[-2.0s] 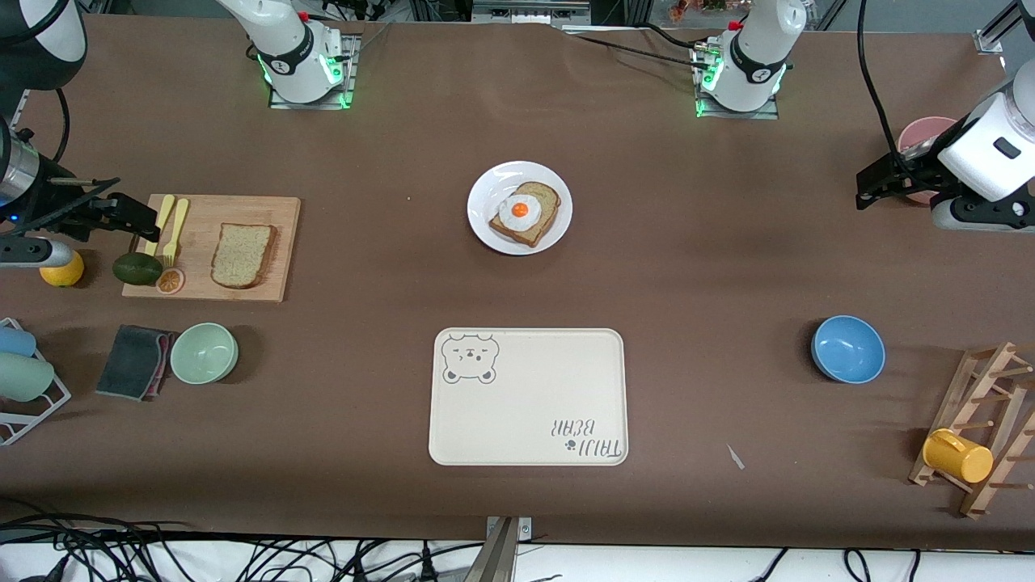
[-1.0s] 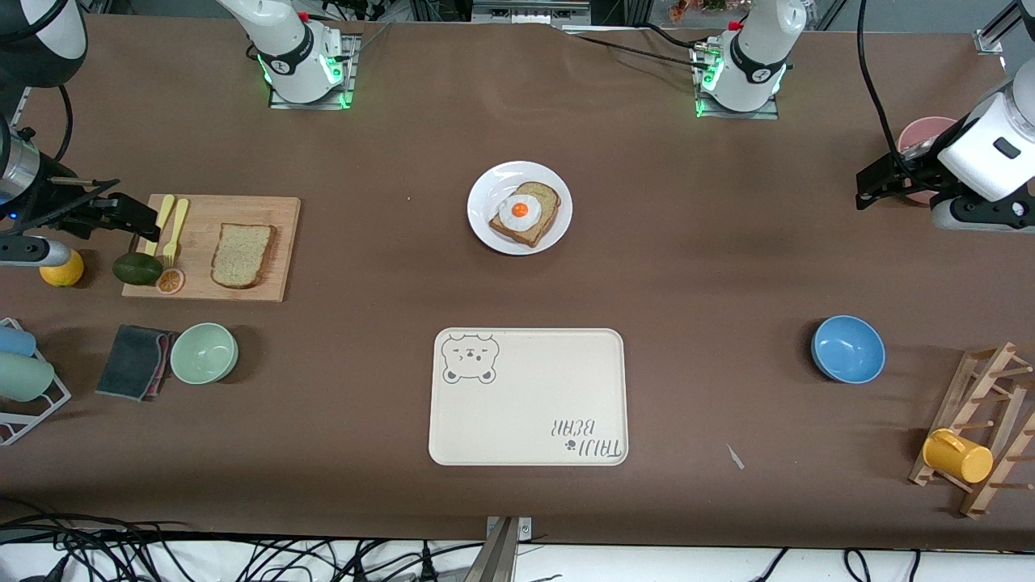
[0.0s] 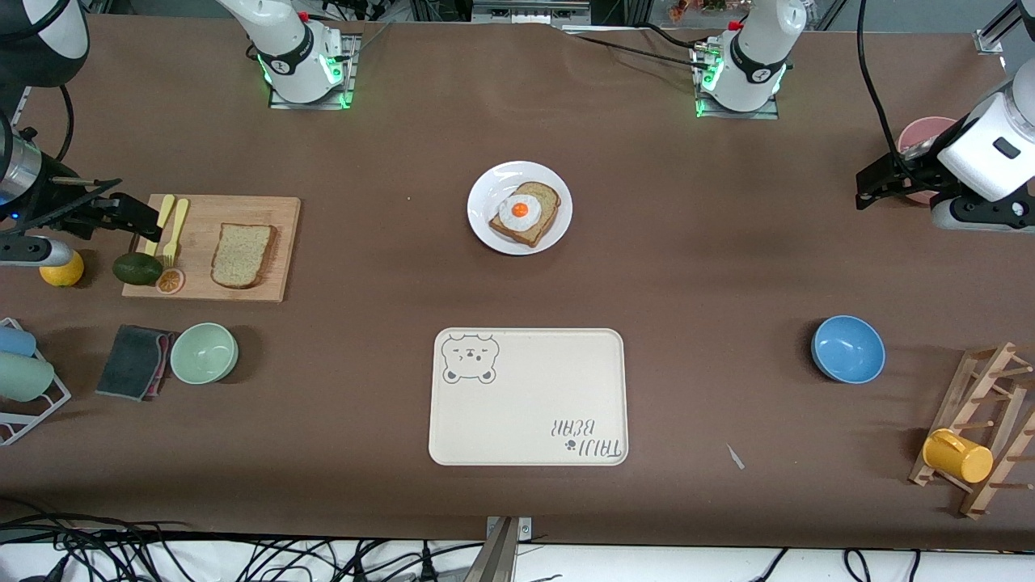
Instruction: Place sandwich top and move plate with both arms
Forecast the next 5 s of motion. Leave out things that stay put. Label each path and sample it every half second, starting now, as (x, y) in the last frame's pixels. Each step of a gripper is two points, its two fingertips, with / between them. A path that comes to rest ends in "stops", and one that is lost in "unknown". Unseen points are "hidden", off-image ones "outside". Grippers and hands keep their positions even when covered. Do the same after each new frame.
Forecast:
robot's right gripper: (94, 233)/(156, 236) (97, 233)/(159, 235) (104, 233)/(165, 235) (173, 259)/(224, 260) (215, 267)/(256, 268) (241, 261)/(275, 265) (249, 260)/(280, 267) (247, 260)/(276, 267) (251, 262)/(276, 268) (251, 262)/(271, 267) (254, 264)/(262, 266)

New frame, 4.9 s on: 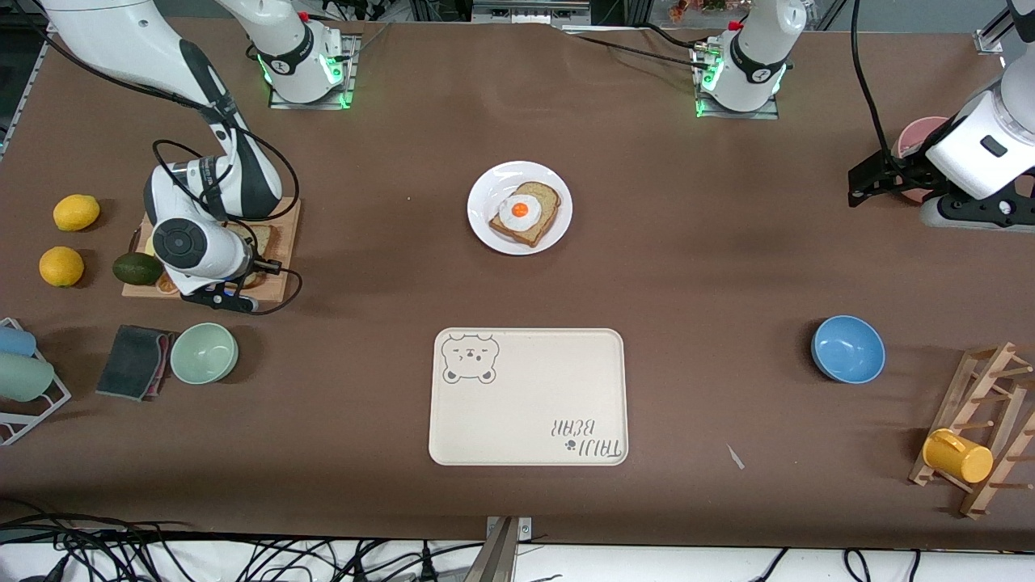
plain bread slice: (241, 255) (241, 255) hidden (265, 247) hidden hidden hidden hidden (513, 202) hidden (513, 202)
robot's right gripper: (253, 263)/(263, 266) (256, 264)/(259, 265) (236, 261)/(239, 261) (263, 258)/(266, 258) (366, 253)/(369, 254) (460, 258)/(463, 259) (515, 225)/(517, 226) (515, 215)/(517, 216) (526, 200)/(528, 201) (503, 205)/(533, 216) (415, 232)/(464, 250)

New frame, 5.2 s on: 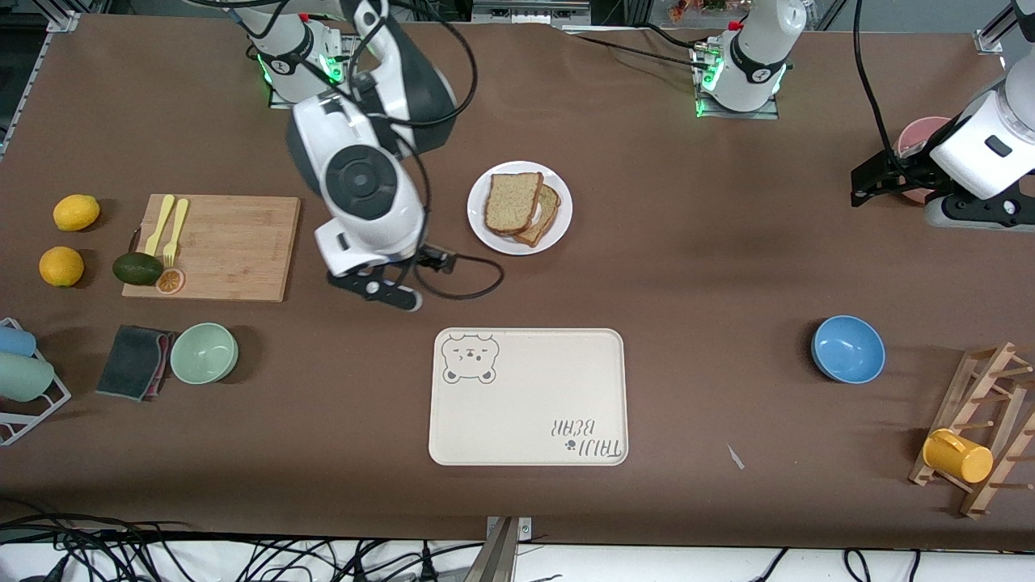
robot's left gripper: (856, 199)/(924, 203) (856, 199)/(924, 203) (856, 199)/(924, 203) (856, 199)/(924, 203) (856, 199)/(924, 203) (856, 199)/(924, 203) (856, 199)/(924, 203) (852, 199)/(919, 197) (829, 226)/(891, 224) (809, 268)/(863, 265) (785, 292)/(830, 287)
robot's right gripper: (383, 248)/(433, 266) (286, 292)/(339, 306) (205, 274)/(256, 286) (154, 245)/(208, 251) (132, 220)/(191, 221) (126, 217)/(188, 217) (111, 222)/(174, 224) (106, 222)/(170, 223) (91, 218)/(156, 220) (99, 219)/(164, 224) (106, 219)/(171, 222)

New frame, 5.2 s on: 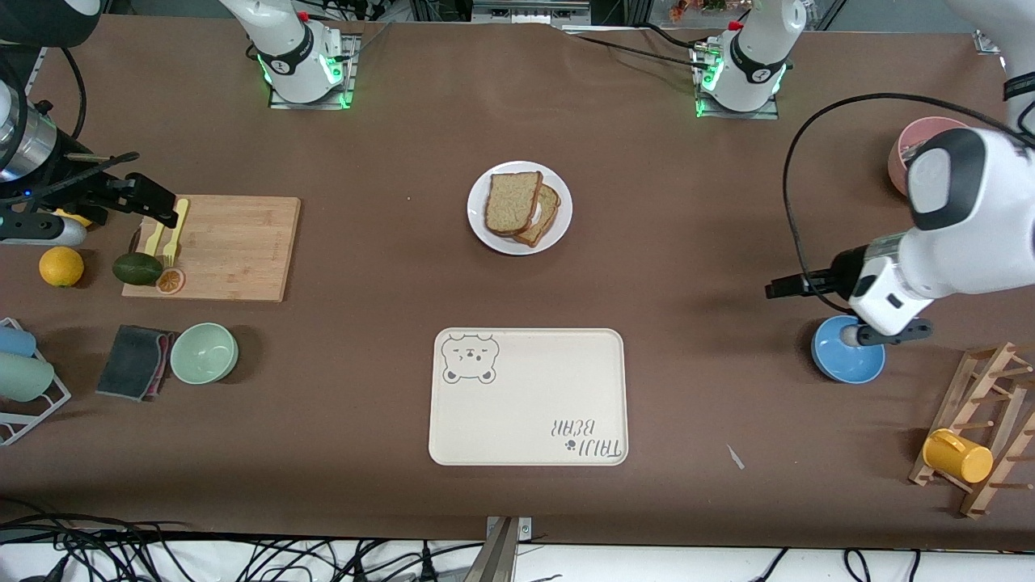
robot's left gripper: (767, 291)/(811, 286) (688, 274)/(726, 269) (598, 239)/(633, 236) (560, 216)/(594, 215) (552, 211)/(586, 210) (542, 215)/(576, 214) (548, 234)/(581, 233) (551, 217)/(577, 228) (554, 209)/(577, 222) (554, 209)/(575, 220) (554, 212)/(565, 218)
robot's right gripper: (108, 219)/(172, 222) (101, 220)/(165, 224) (102, 223)/(165, 227) (107, 229)/(170, 233) (105, 231)/(168, 235) (105, 233)/(168, 237) stops

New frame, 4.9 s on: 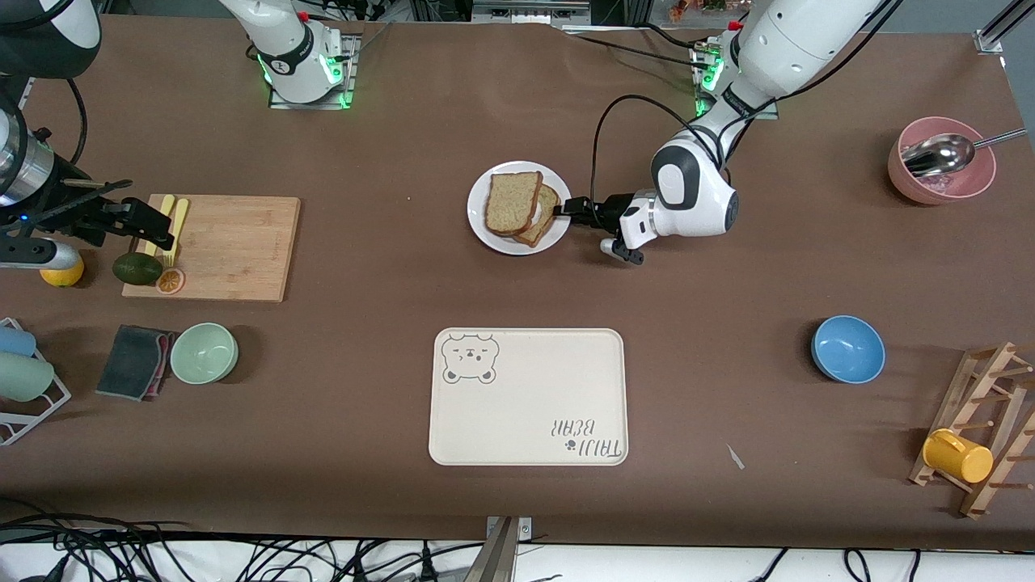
plain bread slice: (513, 202) (510, 202) (501, 209) (495, 225) (499, 261) (513, 308) (523, 352) (528, 389) (528, 399) stops
white round plate: (519, 207) (516, 207) (509, 210) (508, 226) (512, 260) (526, 305) (536, 346) (541, 382) (541, 392) stops
bread slice with fried egg: (526, 213) (523, 213) (518, 215) (516, 228) (521, 261) (536, 305) (545, 345) (549, 380) (549, 389) stops
robot's left gripper: (553, 211)/(568, 219) (555, 213)/(562, 217) (554, 214)/(556, 214) (553, 222)/(554, 223) (558, 250)/(559, 250) (574, 291)/(575, 291) (586, 328)/(587, 328) (587, 364)/(588, 364) (580, 371)/(583, 370) (582, 371)/(598, 369) (585, 335)/(606, 336)
robot's right gripper: (105, 240)/(168, 244) (105, 241)/(168, 245) (104, 241)/(167, 245) (80, 239)/(143, 245) (73, 237)/(136, 245) (72, 239)/(135, 246) (56, 240)/(119, 247) (56, 244)/(118, 251) (39, 217)/(106, 222) stops

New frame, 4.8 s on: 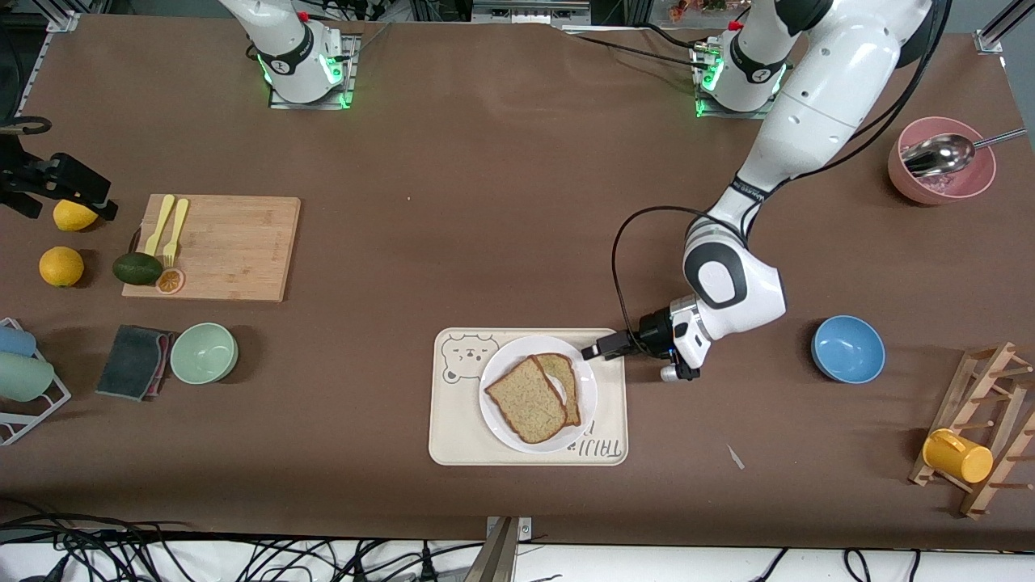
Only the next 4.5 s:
robot's left gripper: (583, 357)/(602, 357) (600, 308)/(622, 310) (660, 280)/(684, 284) (725, 268)/(754, 279) (793, 266)/(835, 263) (817, 255)/(867, 243) (831, 239)/(884, 226) (857, 237)/(912, 222) (902, 235)/(962, 217) (897, 243)/(956, 226)
robot's right gripper: (43, 212)/(112, 214) (48, 222)/(116, 224) (48, 227)/(115, 229) (48, 225)/(113, 231) (48, 219)/(113, 228) (64, 222)/(129, 229) (76, 223)/(141, 230) stops

